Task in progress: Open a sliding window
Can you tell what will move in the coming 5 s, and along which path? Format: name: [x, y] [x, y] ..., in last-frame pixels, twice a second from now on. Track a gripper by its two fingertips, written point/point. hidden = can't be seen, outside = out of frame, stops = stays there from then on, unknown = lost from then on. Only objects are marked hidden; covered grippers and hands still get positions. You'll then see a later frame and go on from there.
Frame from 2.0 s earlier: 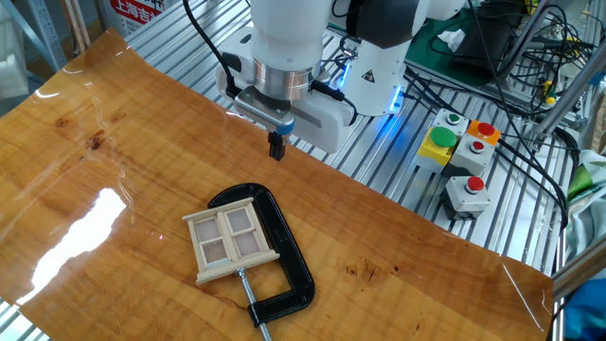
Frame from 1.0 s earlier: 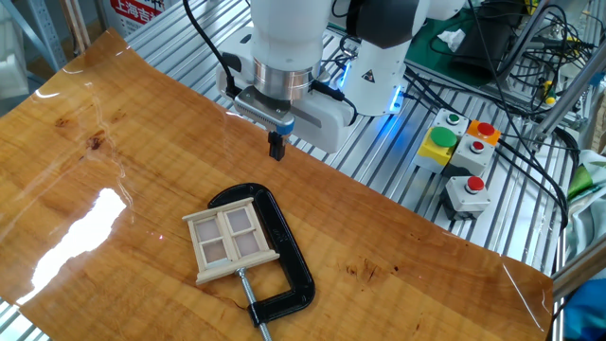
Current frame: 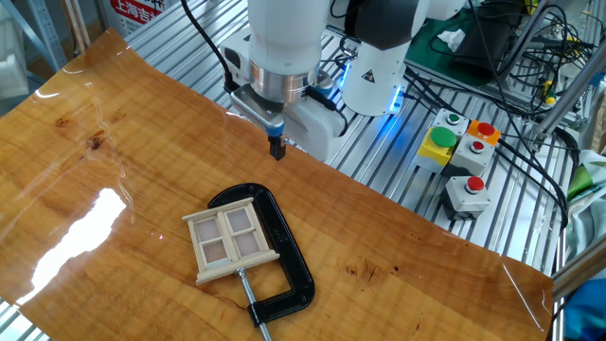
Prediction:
gripper: [278, 157]/[278, 157] [277, 158]/[277, 158] [259, 167]/[259, 167] [253, 173]/[253, 173] [251, 177]/[251, 177] [248, 182]/[248, 182] [248, 182]/[248, 182] [248, 183]/[248, 183] [248, 183]/[248, 183] [248, 186]/[248, 186] [250, 192]/[250, 192]

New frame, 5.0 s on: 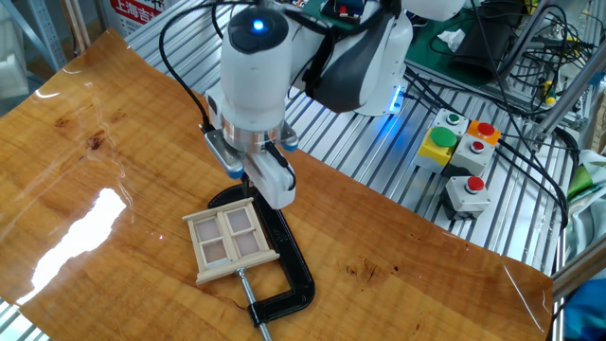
gripper: [250, 193]/[250, 193] [252, 202]/[252, 202] [250, 206]/[250, 206] [246, 213]/[246, 213] [244, 219]/[244, 219] [243, 222]/[243, 222] [243, 223]/[243, 223] [240, 225]/[240, 225] stops

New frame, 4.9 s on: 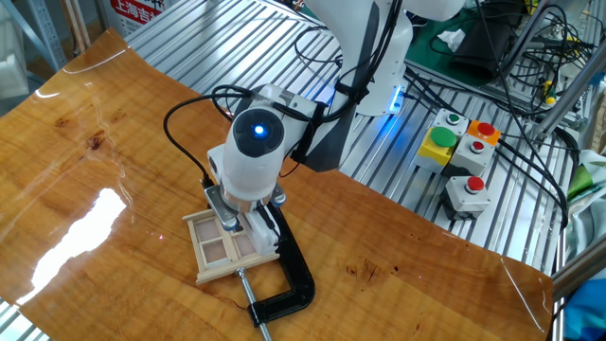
small wooden sliding window sash: [239, 221] [239, 221] [239, 221] [239, 221] [239, 221] [239, 222] [240, 224] [241, 225] [241, 226] [241, 228] [244, 234]
gripper: [240, 227]/[240, 227] [240, 229]/[240, 229] [243, 230]/[243, 230] [244, 230]/[244, 230] [242, 229]/[242, 229] [242, 230]/[242, 230] [243, 232]/[243, 232] [244, 234]/[244, 234] [244, 234]/[244, 234] [245, 235]/[245, 235] [250, 241]/[250, 241]

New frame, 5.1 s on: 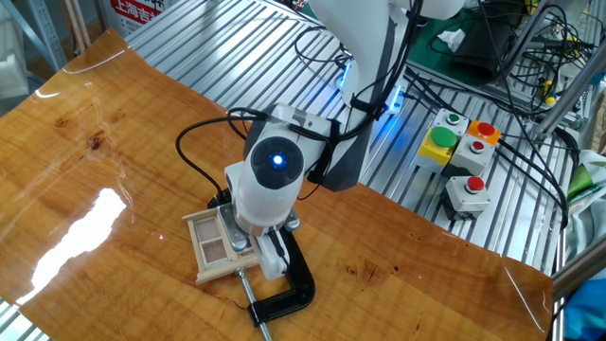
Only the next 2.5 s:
small wooden sliding window sash: [244, 236] [246, 240] [247, 243] stops
gripper: [250, 241]/[250, 241] [252, 247]/[252, 247] [253, 250]/[253, 250] [257, 253]/[257, 253] [262, 253]/[262, 253] [264, 236]/[264, 236]

